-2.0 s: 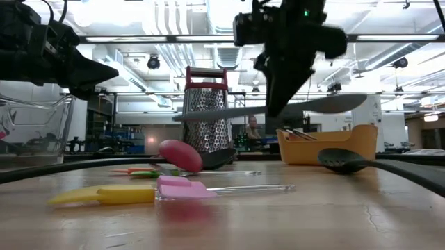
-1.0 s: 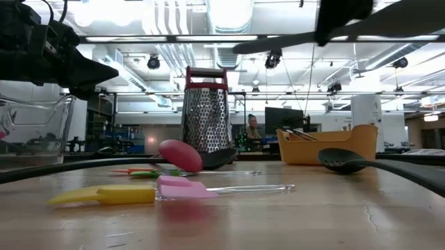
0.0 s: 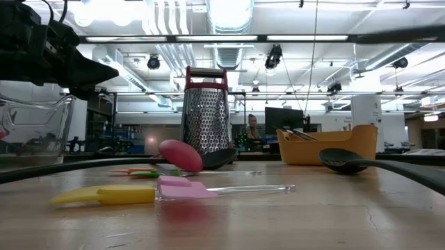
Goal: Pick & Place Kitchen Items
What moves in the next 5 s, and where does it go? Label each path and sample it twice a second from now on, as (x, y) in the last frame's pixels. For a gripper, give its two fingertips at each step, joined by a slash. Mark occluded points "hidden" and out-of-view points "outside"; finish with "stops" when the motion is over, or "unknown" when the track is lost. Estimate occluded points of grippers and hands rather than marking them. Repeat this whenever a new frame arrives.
gray serving spoon: (424, 33) (437, 68) (442, 81) hidden hidden hidden hidden hidden hidden hidden hidden
robot's right gripper: outside outside outside outside outside (401, 39)/(399, 38) (337, 54)/(333, 53) (329, 62)/(317, 61) (363, 91)/(330, 88) (387, 152)/(351, 144) (374, 175)/(345, 166)

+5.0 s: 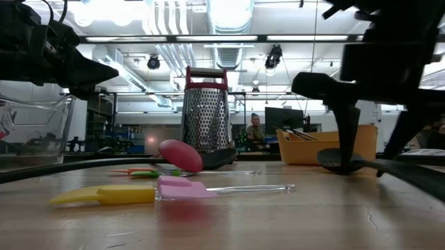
black slotted spoon: (387, 169) (341, 125) (295, 82) (273, 40) (363, 16) (434, 12) hidden (423, 34) (428, 61) (429, 78) (429, 83)
robot's right gripper: (374, 175)/(345, 166) (353, 172)/(345, 170) (308, 138)/(306, 137) (271, 60)/(271, 61) (314, 19)/(315, 19) outside outside outside outside outside outside

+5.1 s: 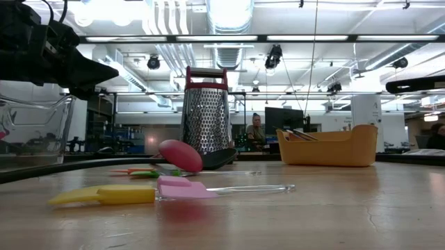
robot's right gripper: outside outside outside (381, 34)/(385, 36) (283, 44)/(284, 46) (222, 45)/(223, 49) (208, 63)/(210, 68) (195, 51)/(199, 62) (216, 31)/(216, 31) (281, 29)/(281, 29) (296, 36)/(296, 36)

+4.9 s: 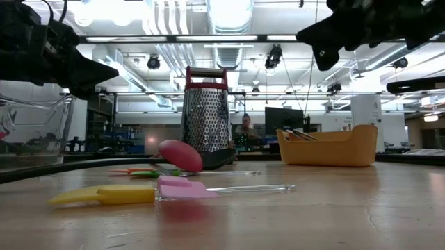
red spoon with steel shaft: (175, 156) (175, 156) (175, 156) (175, 156) (176, 154) (179, 152) (183, 146) (191, 125) (200, 105) (191, 102) (179, 105)
black solid spoon: (115, 164) (115, 164) (115, 164) (115, 164) (115, 164) (115, 163) (118, 163) (132, 163) (147, 164) stops
robot's left gripper: (116, 80)/(115, 79) (116, 29)/(115, 27) (136, 58)/(136, 56) (159, 99)/(158, 97) (170, 132)/(164, 137) (171, 153)/(162, 161) (171, 150)/(167, 153) (183, 132)/(182, 134) (188, 114)/(188, 114) (172, 113)/(171, 113) (164, 114)/(164, 113)
robot's right gripper: (296, 37)/(296, 37) (296, 36)/(296, 36) (296, 37)/(296, 37) (295, 39)/(295, 39) (298, 48)/(298, 48) (298, 47)/(298, 47) (298, 47)/(298, 47) (299, 47)/(299, 47) (291, 35)/(290, 37) (246, 47)/(245, 56) (234, 84)/(237, 87)

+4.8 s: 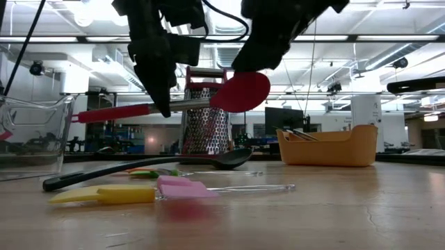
red spoon with steel shaft: (179, 105) (177, 106) (188, 107) (225, 73) (256, 49) (267, 39) (262, 26) (260, 21) (259, 19) (262, 24) (269, 34)
robot's left gripper: (167, 114)/(166, 113) (164, 114)/(163, 113) (179, 110)/(179, 108) (201, 51)/(207, 43) outside outside (171, 7)/outside outside outside outside outside
robot's right gripper: (233, 68)/(235, 76) (236, 91)/(238, 92) (259, 99)/(259, 99) (289, 69)/(289, 69) (315, 55)/(315, 55) (323, 54)/(323, 54) (311, 41)/(311, 41) (303, 40)/(303, 40) (299, 36)/(299, 36) (300, 38)/(300, 39) (305, 40)/(305, 44)

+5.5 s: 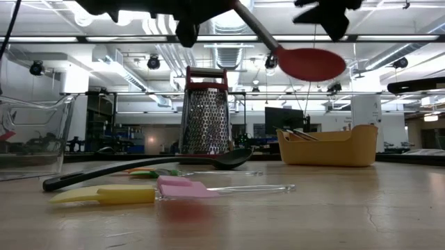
black slotted spoon: (428, 83) (428, 83) (428, 83) (428, 83) (428, 83) (428, 83) (428, 83) (431, 85) (436, 88) (438, 94) (438, 97)
red spoon with steel shaft: (275, 43) (302, 43) (328, 42) (334, 44) (330, 55) (372, 29) hidden hidden (432, 40) (432, 69) (432, 76)
robot's left gripper: (234, 3)/outside (259, 3)/outside (276, 5)/outside (279, 2)/outside (278, 6)/outside outside outside (250, 1)/outside stops
robot's right gripper: (294, 8)/(293, 22) outside/(275, 1) outside outside outside outside outside outside/(380, 7) (414, 37)/(412, 45) (411, 72)/(411, 78) (411, 74)/(411, 82)

